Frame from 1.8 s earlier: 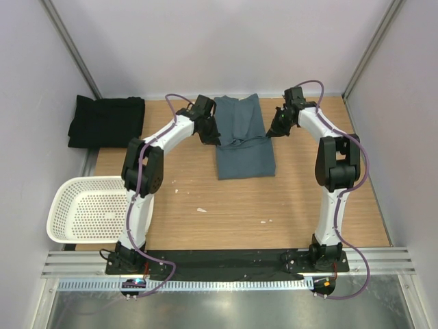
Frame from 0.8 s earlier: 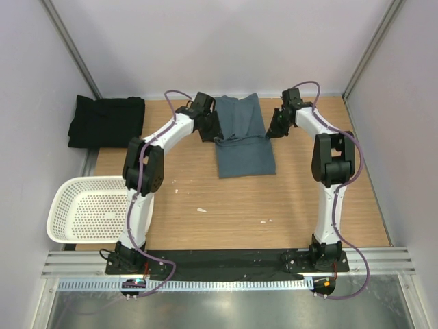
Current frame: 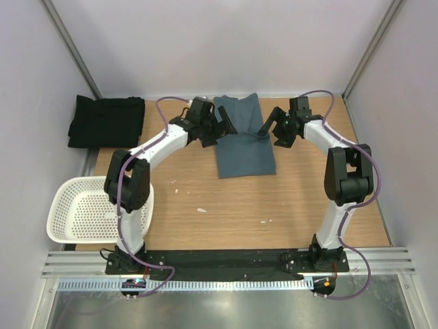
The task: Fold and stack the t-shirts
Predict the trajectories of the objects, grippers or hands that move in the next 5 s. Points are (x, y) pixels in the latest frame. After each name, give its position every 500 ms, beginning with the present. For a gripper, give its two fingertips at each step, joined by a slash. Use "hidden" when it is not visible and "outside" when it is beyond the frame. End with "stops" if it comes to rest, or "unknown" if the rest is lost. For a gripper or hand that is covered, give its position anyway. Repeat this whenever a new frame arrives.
blue-grey t-shirt: (243, 138) (243, 138) (243, 138) (243, 138) (243, 138) (243, 138) (243, 138) (240, 144) (234, 173) (229, 184) (229, 178)
robot's left gripper: (218, 142)/(236, 132) (222, 142)/(239, 132) (221, 134)/(236, 123) (214, 125)/(231, 116) (208, 148)/(225, 138) (216, 174)/(228, 167) (217, 176)/(226, 171) (218, 178)/(218, 178) (205, 220)/(206, 220) (204, 211)/(204, 211) (201, 189)/(201, 189)
robot's right gripper: (259, 132)/(274, 143) (252, 128)/(264, 141) (251, 116)/(261, 129) (252, 109)/(265, 119) (265, 148)/(281, 155) (269, 165)/(281, 170) (267, 168)/(275, 171) (270, 176)/(270, 176) (268, 222)/(268, 222) (272, 205)/(272, 205) (270, 182)/(270, 182)

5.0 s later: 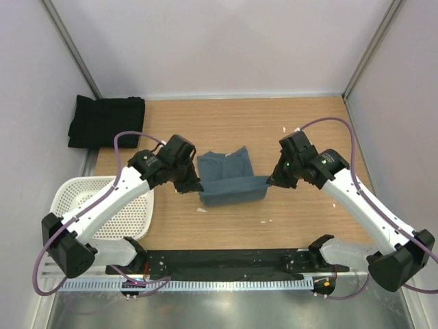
blue-grey t-shirt: (229, 178) (230, 177) (230, 172) (230, 169) (230, 169) (230, 168) (230, 167) (229, 166) (229, 166) (230, 165) (219, 149)
robot's left gripper: (201, 188)/(201, 188) (198, 176)/(198, 176) (198, 161)/(199, 160) (183, 144)/(199, 134) (208, 148)/(209, 147) (208, 150)/(209, 149) (203, 148)/(209, 145) (193, 144)/(212, 135) (196, 174)/(213, 163) (206, 174)/(210, 172) (200, 154)/(200, 154)
robot's right gripper: (270, 182)/(270, 182) (261, 161)/(261, 161) (254, 146)/(254, 146) (246, 116)/(262, 123) (241, 141)/(241, 141) (238, 142)/(238, 142) (236, 137)/(239, 138) (242, 118)/(262, 121) (264, 150)/(286, 155) (275, 153)/(298, 160) (281, 159)/(305, 168)

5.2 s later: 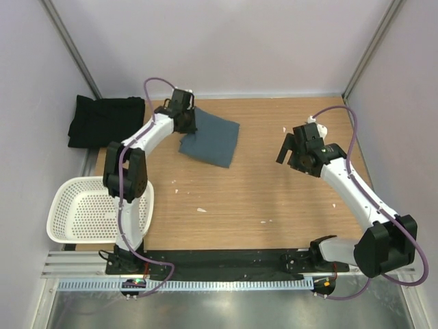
blue-grey t-shirt: (211, 138) (173, 122) (142, 121) (118, 117) (117, 121) (115, 124) (105, 122) (96, 124) stops
robot's left gripper: (193, 132)/(193, 132) (164, 111)/(164, 111) (128, 111)/(128, 111) (102, 108)/(102, 108) (100, 115)/(100, 115) (90, 118)/(91, 118) (82, 117)/(82, 117) (71, 124)/(82, 122) (81, 124)/(102, 115) (101, 120)/(119, 110) (111, 113)/(128, 103)
robot's right gripper: (281, 161)/(305, 170) (276, 162)/(299, 169) (272, 161)/(294, 167) (268, 158)/(289, 164) (267, 158)/(288, 164) (266, 158)/(287, 162) (267, 156)/(288, 160) (268, 157)/(289, 160) (268, 162)/(290, 166) stops

